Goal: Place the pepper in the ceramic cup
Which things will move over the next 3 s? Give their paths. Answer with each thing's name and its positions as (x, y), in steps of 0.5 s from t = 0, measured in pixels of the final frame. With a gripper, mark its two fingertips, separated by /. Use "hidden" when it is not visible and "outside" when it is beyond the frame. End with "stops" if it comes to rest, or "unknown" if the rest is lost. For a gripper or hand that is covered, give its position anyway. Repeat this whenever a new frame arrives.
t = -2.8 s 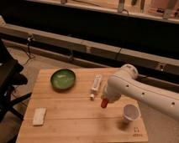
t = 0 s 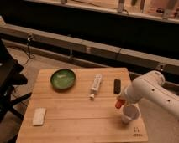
red pepper: (120, 103) (122, 104) (123, 105) (126, 107) (130, 110) (128, 110) (132, 111)
robot's right gripper: (122, 102)/(121, 101) (124, 103)/(122, 102) (125, 104)/(124, 103) (128, 106)/(127, 105) (134, 112)/(130, 106) (136, 115)/(124, 102) (142, 118)/(126, 100)

